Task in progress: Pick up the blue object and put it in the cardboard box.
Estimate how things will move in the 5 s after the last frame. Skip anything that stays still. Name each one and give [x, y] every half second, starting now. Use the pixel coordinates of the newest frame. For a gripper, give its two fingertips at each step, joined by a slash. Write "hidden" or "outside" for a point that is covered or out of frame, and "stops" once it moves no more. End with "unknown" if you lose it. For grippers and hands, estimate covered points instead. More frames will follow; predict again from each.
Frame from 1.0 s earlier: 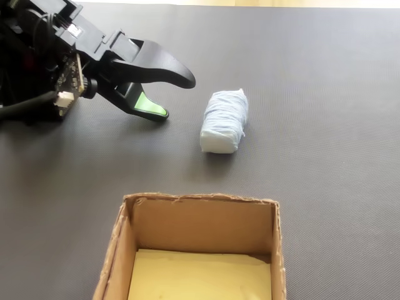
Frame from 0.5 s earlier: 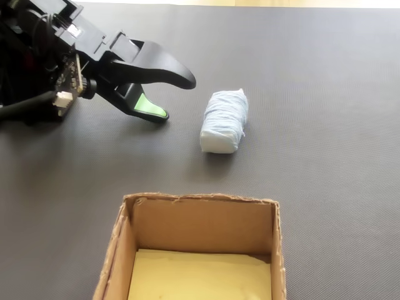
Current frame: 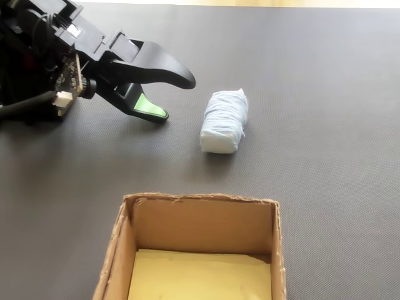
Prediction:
light blue yarn-wrapped block: [224, 122] [224, 122] [224, 122] [224, 122] [224, 122] [229, 113] [232, 95] [215, 97] [191, 173] hidden hidden
black robot gripper: [193, 84]/[166, 116] [193, 85]/[167, 116] [213, 95]/[180, 119] [233, 105]/[193, 122] [253, 115]/[206, 124] [251, 103]/[210, 118] [249, 81]/[212, 104] [232, 84]/[190, 109] [210, 161]/[189, 180] [216, 136]/[198, 164] [219, 93]/[201, 129]

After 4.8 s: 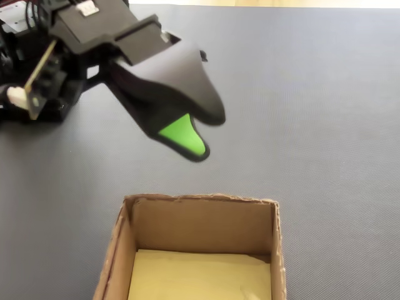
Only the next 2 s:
black robot gripper: [219, 121]/[204, 155] [219, 51]/[198, 90] [208, 66]/[185, 101] [197, 81]/[173, 112] [190, 91]/[166, 118]

